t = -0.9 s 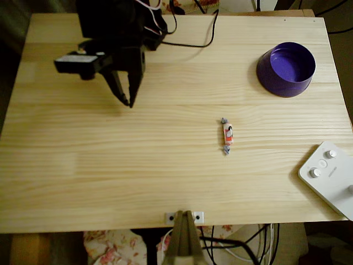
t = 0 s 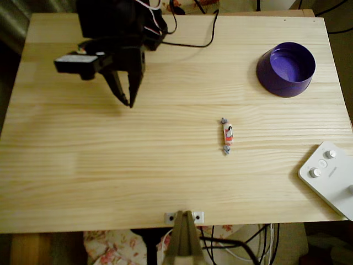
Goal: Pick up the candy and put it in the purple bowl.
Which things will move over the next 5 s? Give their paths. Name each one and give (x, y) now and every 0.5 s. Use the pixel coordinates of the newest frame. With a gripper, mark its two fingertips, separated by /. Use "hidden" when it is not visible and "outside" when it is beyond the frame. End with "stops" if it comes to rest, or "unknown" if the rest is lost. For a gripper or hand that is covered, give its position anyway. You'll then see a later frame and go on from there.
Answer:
gripper: (131, 107)/(130, 107) (131, 107)/(131, 107) (133, 107)/(133, 107) (137, 108)/(137, 108) (136, 105)/(136, 105) (140, 99)/(139, 99) (163, 102)/(162, 102) (204, 110)/(204, 110) (230, 118)/(226, 118) (241, 123)/(227, 123) (243, 129)/(229, 129)

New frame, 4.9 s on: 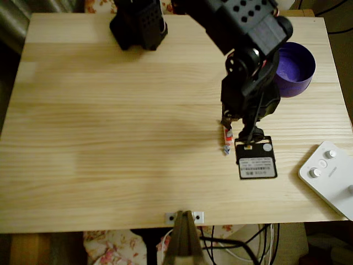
wrapped candy: (228, 135) (231, 123) (234, 111) (238, 98) (276, 72) (305, 55) (297, 66) (290, 66) (287, 66) stops
gripper: (244, 128)/(231, 128) (234, 133)/(221, 132) (234, 135)/(227, 135) (241, 94)/(234, 95) (300, 36)/(294, 42) (306, 50)/(301, 56) (306, 51)/(296, 60) (265, 83)/(264, 83) (169, 114)/(169, 114) (136, 112)/(136, 112) (135, 110)/(135, 110)

